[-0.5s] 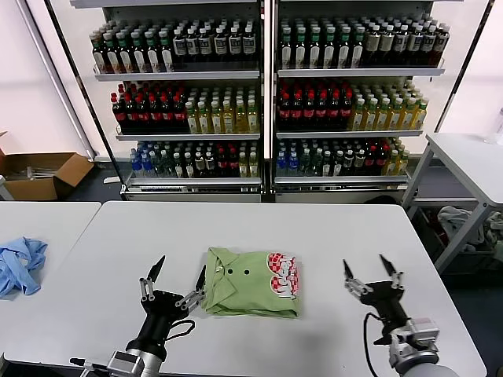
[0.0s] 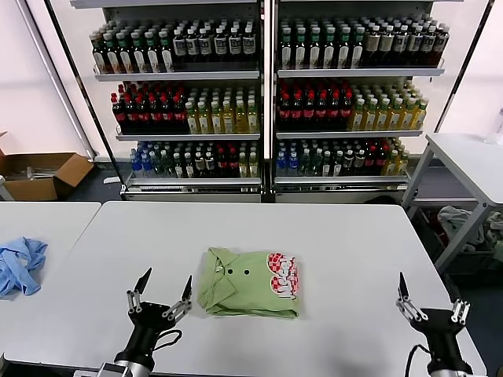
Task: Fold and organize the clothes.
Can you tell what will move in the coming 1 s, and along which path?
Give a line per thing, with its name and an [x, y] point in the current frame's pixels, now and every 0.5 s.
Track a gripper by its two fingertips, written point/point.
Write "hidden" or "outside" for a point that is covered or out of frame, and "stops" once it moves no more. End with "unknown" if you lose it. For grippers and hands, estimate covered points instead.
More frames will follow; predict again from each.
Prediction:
robot's left gripper: [152, 268]/[191, 275] [126, 282]/[166, 285] [122, 292]/[162, 293]
robot's right gripper: [443, 277]/[399, 275] [445, 312]/[400, 311] [441, 320]/[397, 319]

